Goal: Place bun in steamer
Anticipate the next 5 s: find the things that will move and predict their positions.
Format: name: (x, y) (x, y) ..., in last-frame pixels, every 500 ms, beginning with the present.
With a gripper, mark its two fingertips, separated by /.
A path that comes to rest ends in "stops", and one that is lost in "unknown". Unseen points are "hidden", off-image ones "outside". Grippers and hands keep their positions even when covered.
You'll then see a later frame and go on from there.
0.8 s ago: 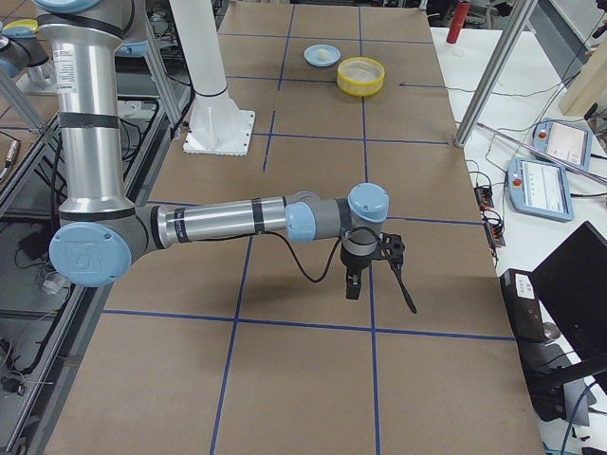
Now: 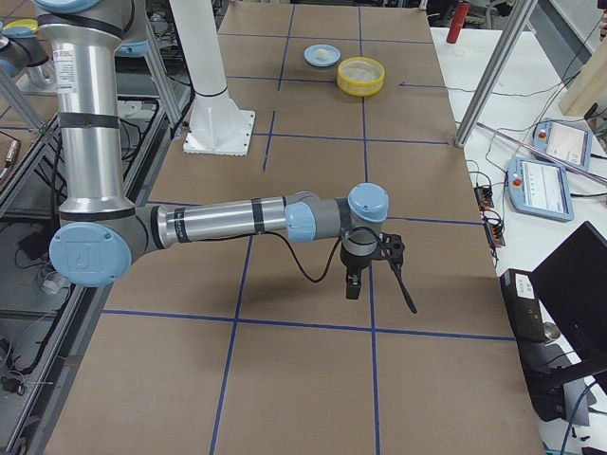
left gripper: outside outside (334, 19)/(334, 15) (327, 37)/(327, 33) (321, 52)/(321, 48) (321, 56)/(321, 52) stops

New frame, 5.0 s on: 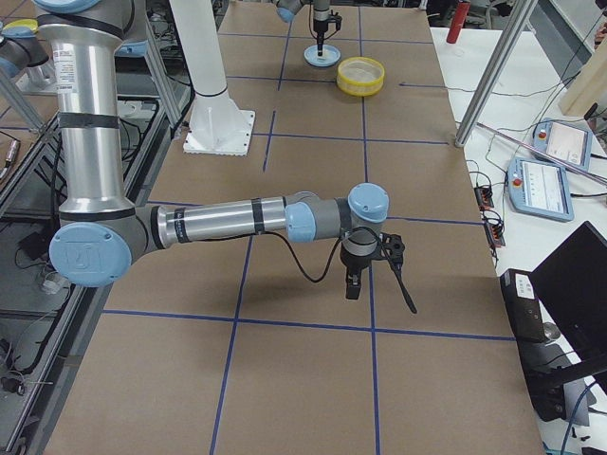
white bun: (323, 54) (323, 44) (342, 36) (361, 29) (359, 51) (357, 71) stops
left gripper: (320, 56)/(321, 53) (320, 46)/(321, 44) (339, 39)/(339, 36) (358, 32)/(358, 29) (356, 54)/(357, 50) (355, 73)/(356, 69) (356, 71)/(357, 67) (358, 70)/(358, 65) outside outside outside

